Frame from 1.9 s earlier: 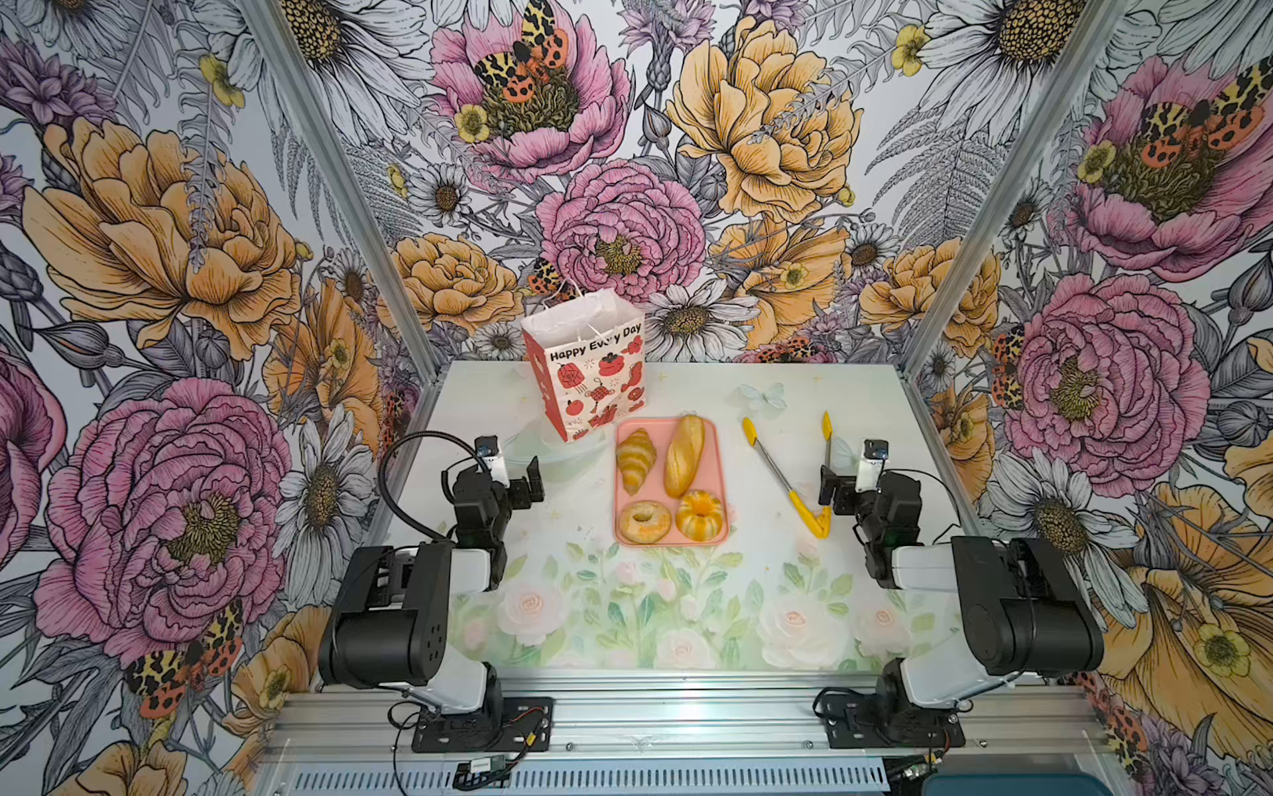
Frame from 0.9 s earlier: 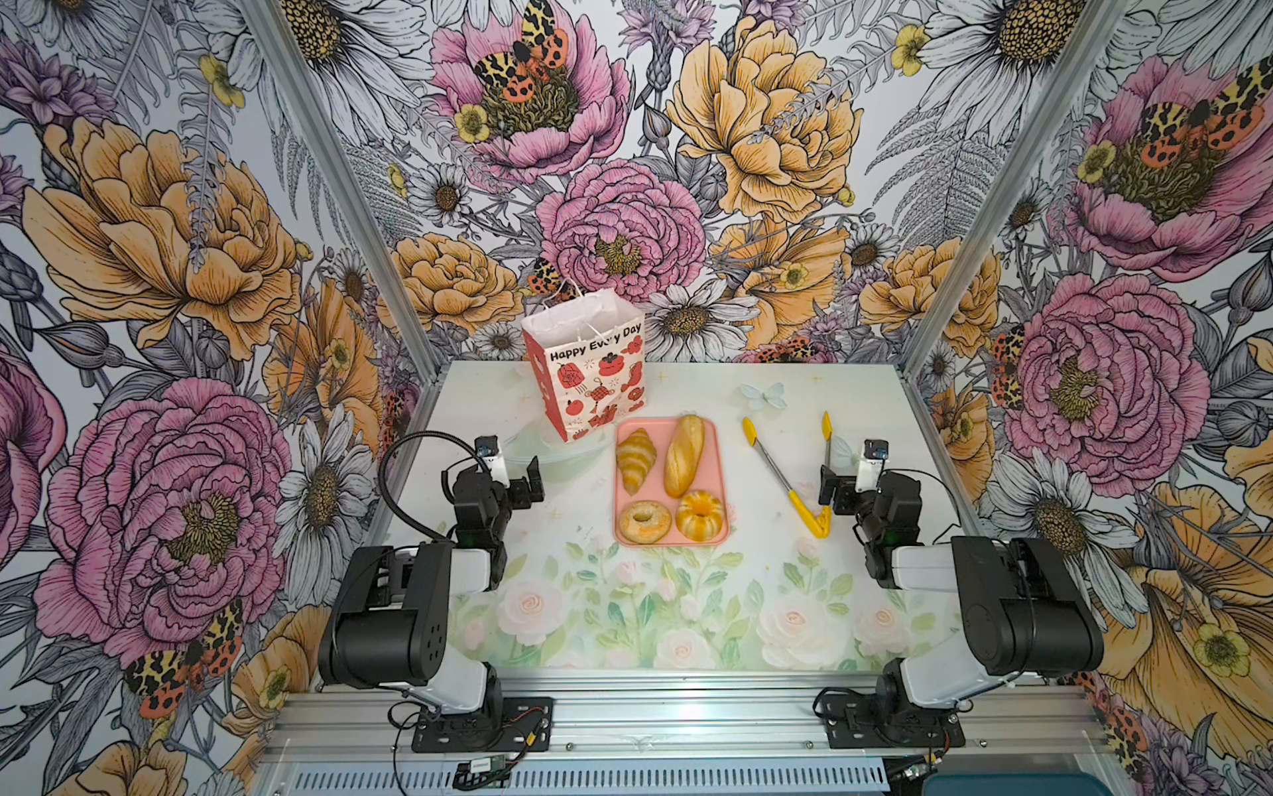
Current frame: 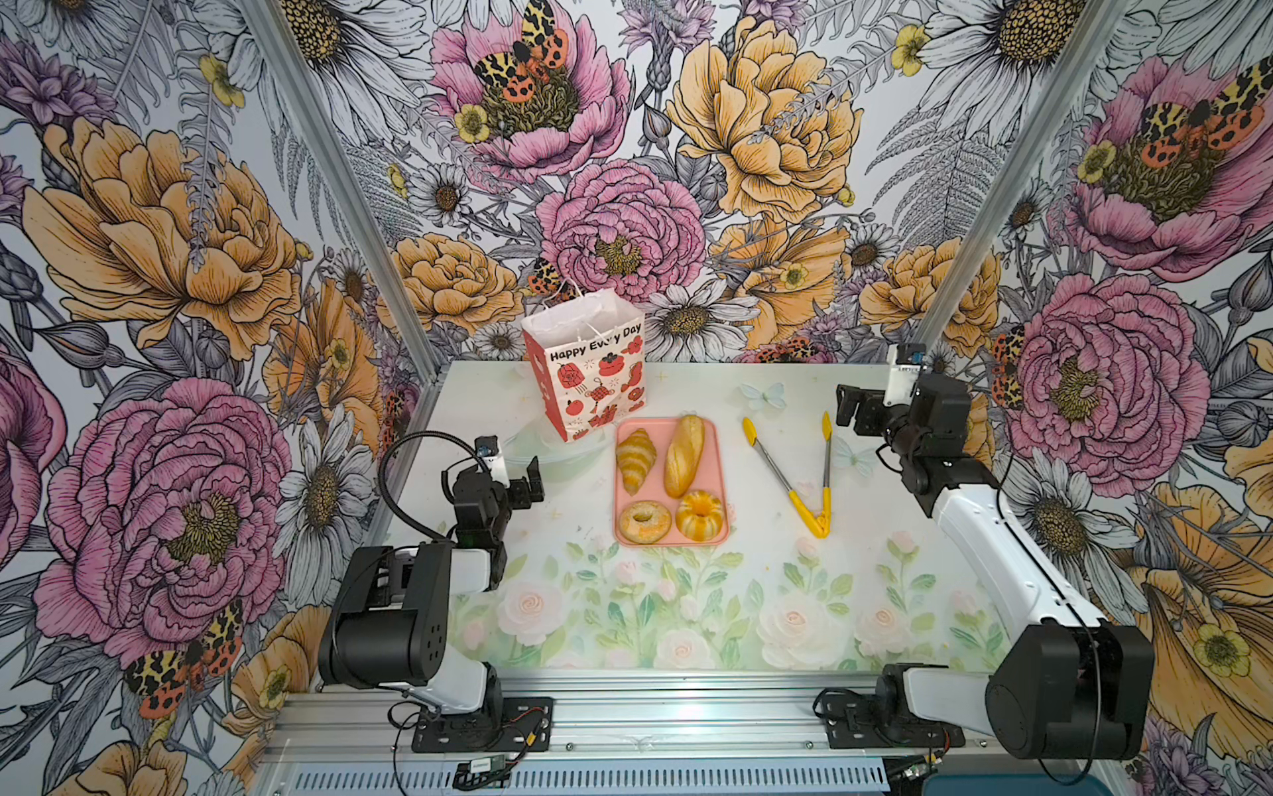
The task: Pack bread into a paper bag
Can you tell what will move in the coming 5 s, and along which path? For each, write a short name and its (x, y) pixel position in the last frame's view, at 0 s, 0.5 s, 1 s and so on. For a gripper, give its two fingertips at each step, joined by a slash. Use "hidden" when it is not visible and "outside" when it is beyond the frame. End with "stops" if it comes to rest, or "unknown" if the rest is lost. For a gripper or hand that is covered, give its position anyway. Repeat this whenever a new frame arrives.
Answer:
red and white paper bag: (585, 366) (585, 366) (585, 366) (585, 366) (585, 366) (585, 366) (585, 366) (585, 371) (565, 421) (544, 463) (523, 475)
robot's left gripper: (489, 462)/(536, 460) (490, 403)/(542, 402) (496, 329)/(539, 314) (514, 327)/(541, 298) (474, 280)/(516, 265) (497, 330)/(537, 323) (513, 337)/(534, 333) (531, 345)/(532, 345) (513, 355)/(513, 355) (498, 397)/(498, 397) (463, 421)/(509, 413)
robot's right gripper: (839, 388)/(892, 392) (840, 384)/(890, 397) (837, 382)/(886, 399) (834, 391)/(883, 409) (830, 386)/(879, 404) (829, 386)/(877, 403) (827, 386)/(875, 404) (824, 385)/(871, 404) (817, 386)/(862, 404) (804, 390)/(848, 407) (790, 397)/(834, 411)

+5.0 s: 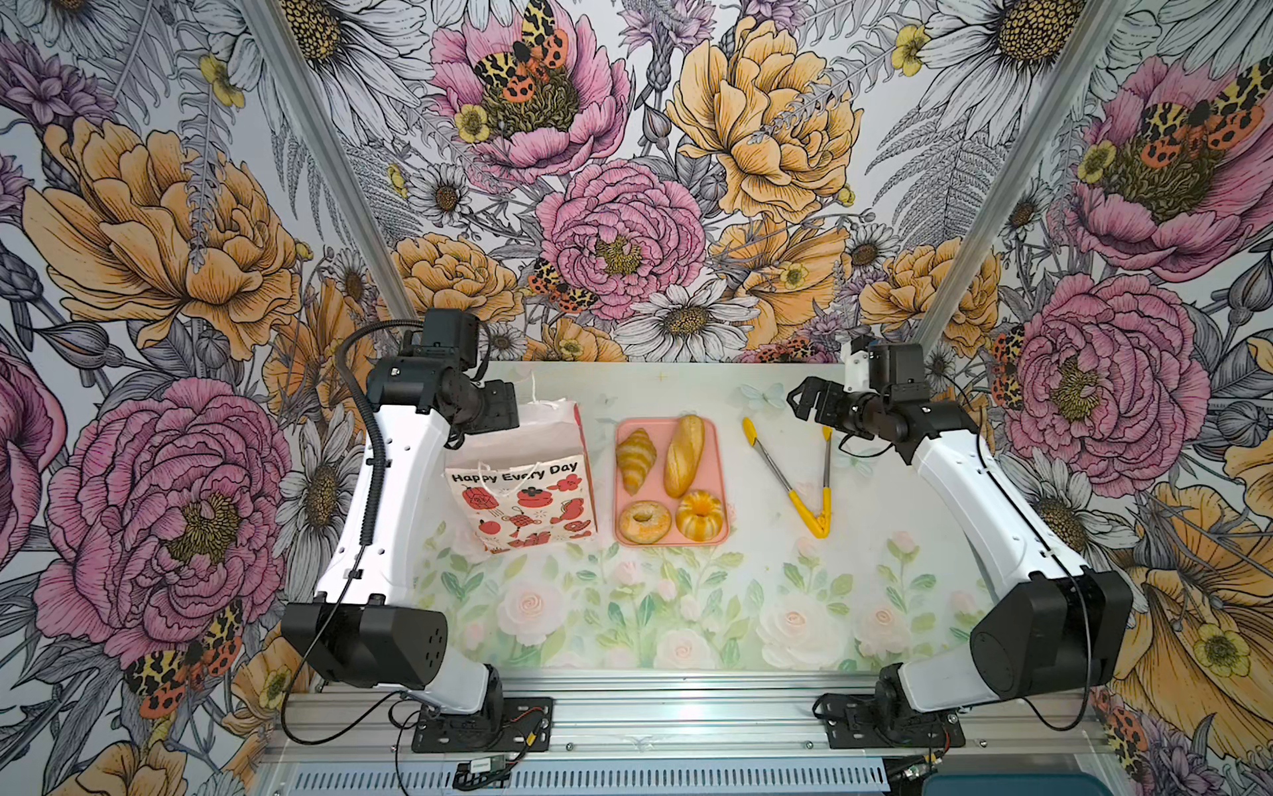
red and white paper bag: (521, 476) (515, 473) (517, 468) (517, 468) (521, 464) (540, 447) (554, 445) (525, 455) (502, 451) (509, 438) (525, 418)
robot's left gripper: (462, 422)/(509, 414) (449, 400)/(499, 398) (473, 388)/(515, 398) (463, 396)/(506, 403) (450, 406)/(496, 409) (486, 415)/(490, 415) (496, 423)/(496, 423) (473, 430)/(474, 430) (468, 431)/(469, 431) (475, 414)/(476, 414) (492, 397)/(492, 397)
robot's right gripper: (789, 397)/(833, 412) (779, 401)/(823, 415) (780, 392)/(824, 406) (780, 382)/(823, 395) (778, 378)/(822, 391) (779, 379)/(823, 392) (778, 380)/(822, 393) (773, 382)/(816, 396) stops

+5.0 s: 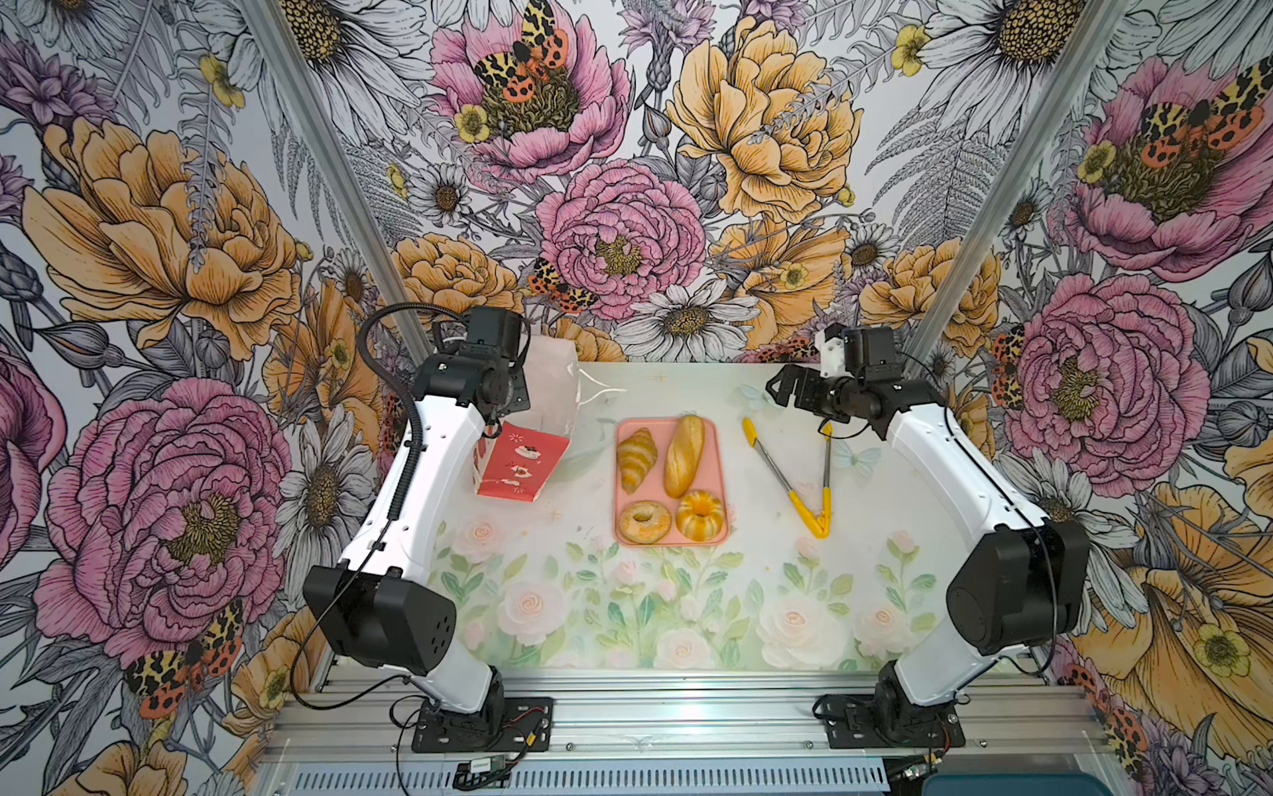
red and white paper bag: (525, 418) (539, 402) (554, 423) (557, 447) stops
robot's left gripper: (492, 397)/(492, 397) (500, 392)/(500, 392) (513, 417)/(513, 417) (508, 446)/(529, 436) (500, 446)/(532, 431) (500, 417)/(533, 403) (496, 418)/(528, 405) (489, 432)/(520, 418) (509, 434)/(514, 432) stops
robot's right gripper: (767, 386)/(809, 399) (766, 392)/(808, 405) (765, 400)/(807, 413) (760, 404)/(801, 416) (757, 404)/(799, 416) (756, 405)/(798, 417) (756, 398)/(797, 409) (752, 391)/(792, 403) (754, 402)/(794, 416) (757, 423)/(797, 439) (770, 462)/(814, 477)

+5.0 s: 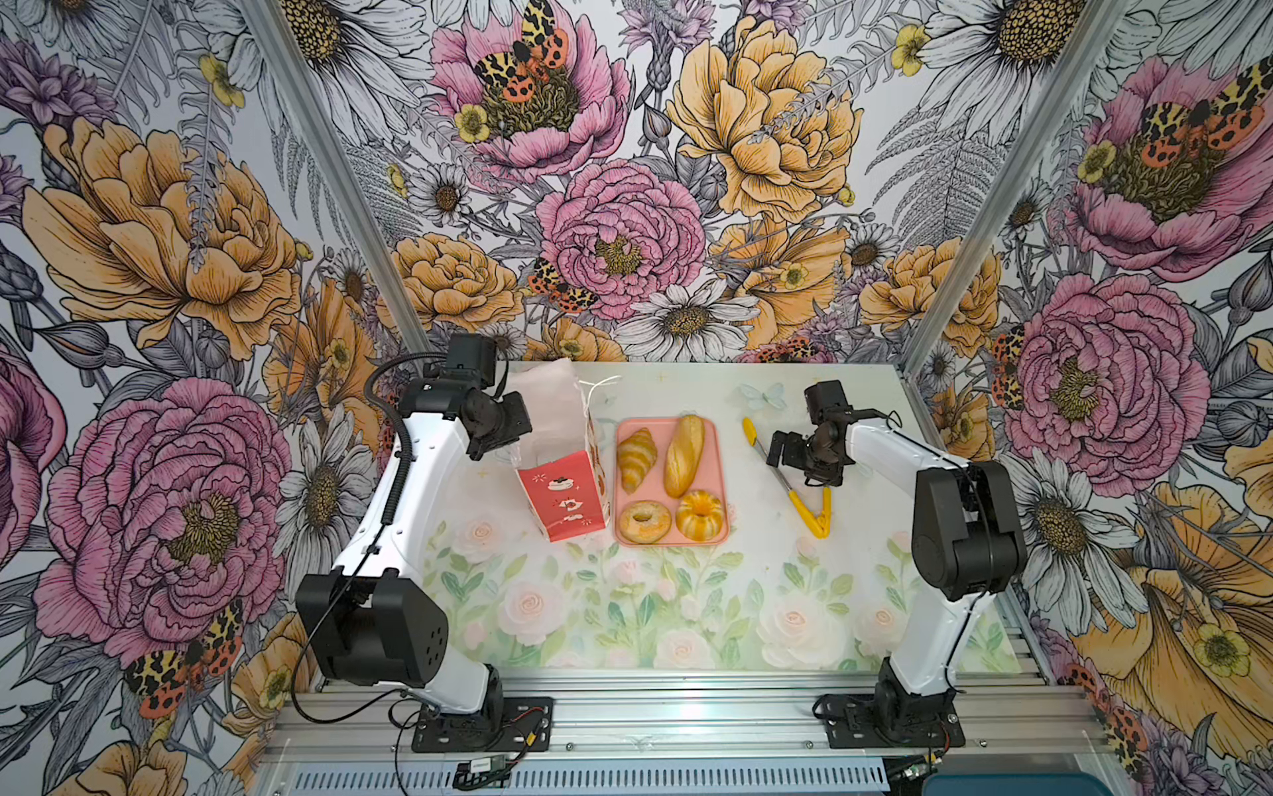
yellow-tipped metal tongs: (800, 476) (800, 476) (800, 476) (798, 470) (796, 458) (788, 451) stops
robot's right gripper: (769, 461)/(812, 476) (784, 476)/(832, 485) (783, 491)/(830, 498) (780, 493)/(826, 500) (780, 476)/(824, 482) (769, 467)/(813, 471) (764, 470)/(808, 471) (769, 469)/(814, 468) (767, 459)/(812, 458) (766, 465)/(810, 465) (768, 465)/(804, 466)

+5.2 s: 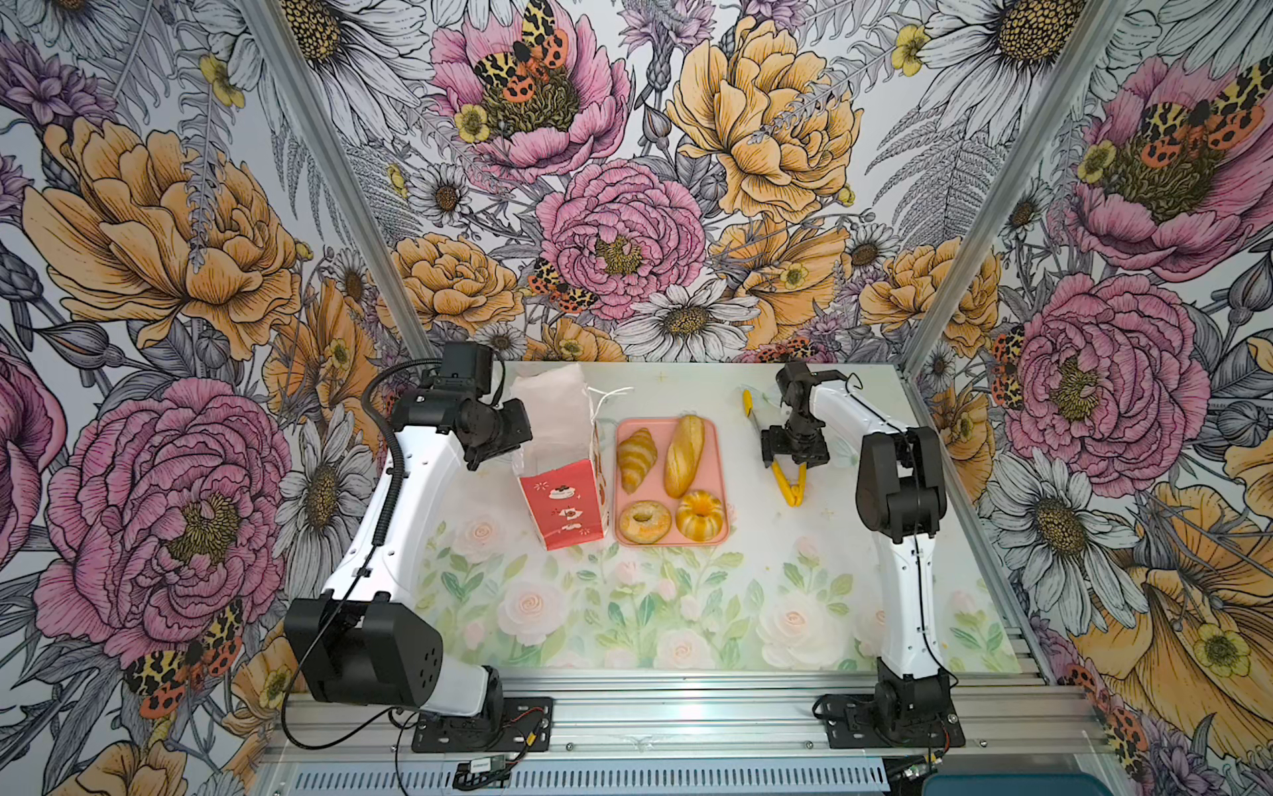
yellow-tipped metal tongs: (784, 448) (784, 448) (786, 440) (789, 420) (796, 446) stops
robot's right gripper: (767, 465)/(805, 467) (769, 466)/(808, 466) (772, 459)/(810, 459) (776, 440)/(816, 439) (790, 400)/(833, 398) (782, 446)/(831, 446) (772, 465)/(819, 467) (782, 469)/(829, 472) (782, 480)/(828, 482) (779, 470)/(818, 473) (780, 469)/(814, 469)

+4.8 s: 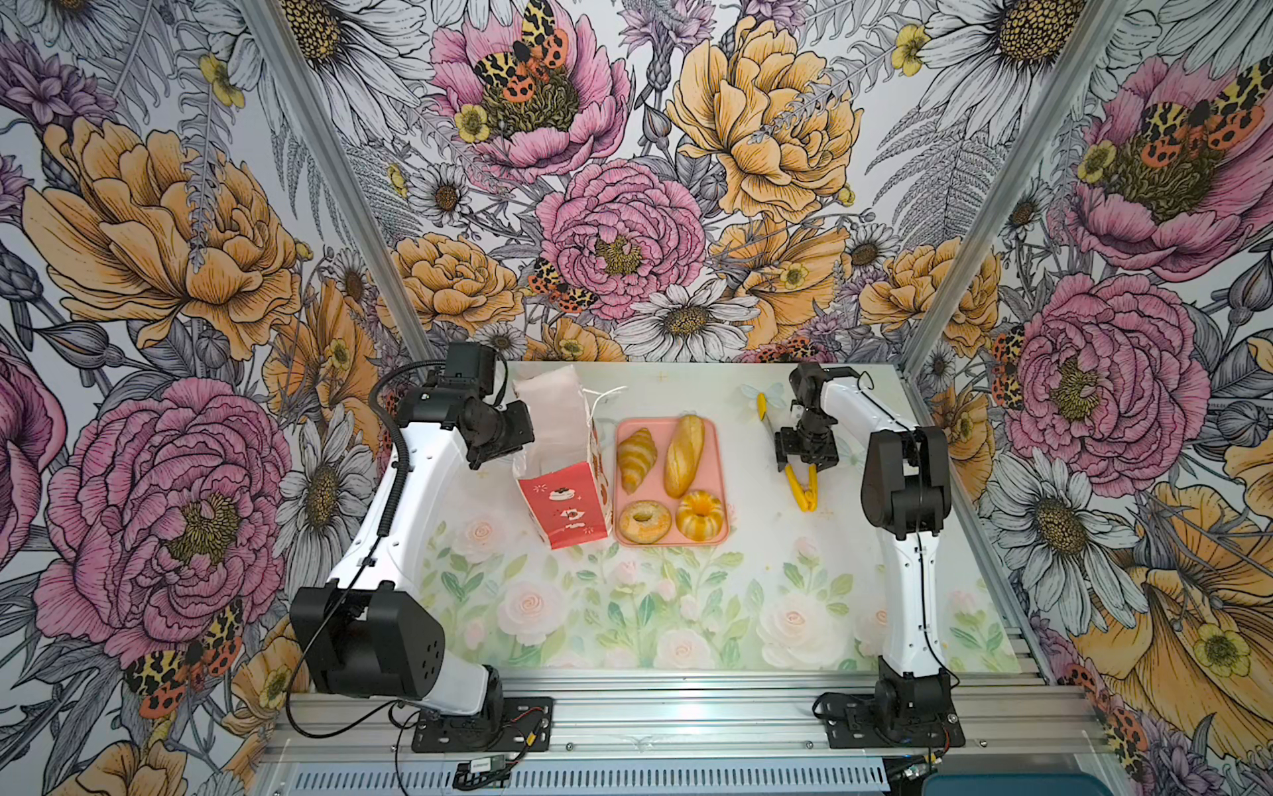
yellow-tipped metal tongs: (796, 452) (794, 444) (792, 422) (780, 416) (758, 423) (722, 438) (715, 443) (715, 449) (716, 442) (712, 390) (680, 342)
long oval bread loaf: (684, 456) (684, 456) (684, 456) (684, 456) (684, 456) (684, 456) (684, 456) (684, 455) (686, 444) (670, 366) (629, 299)
robot's right gripper: (780, 469)/(814, 471) (780, 463)/(813, 463) (781, 444)/(815, 442) (785, 421)/(823, 417) (755, 437)/(793, 432) (719, 452)/(757, 447) (709, 457)/(745, 453) (710, 470)/(738, 467) (711, 458)/(736, 456) (706, 404)/(732, 399) (679, 363)/(706, 354)

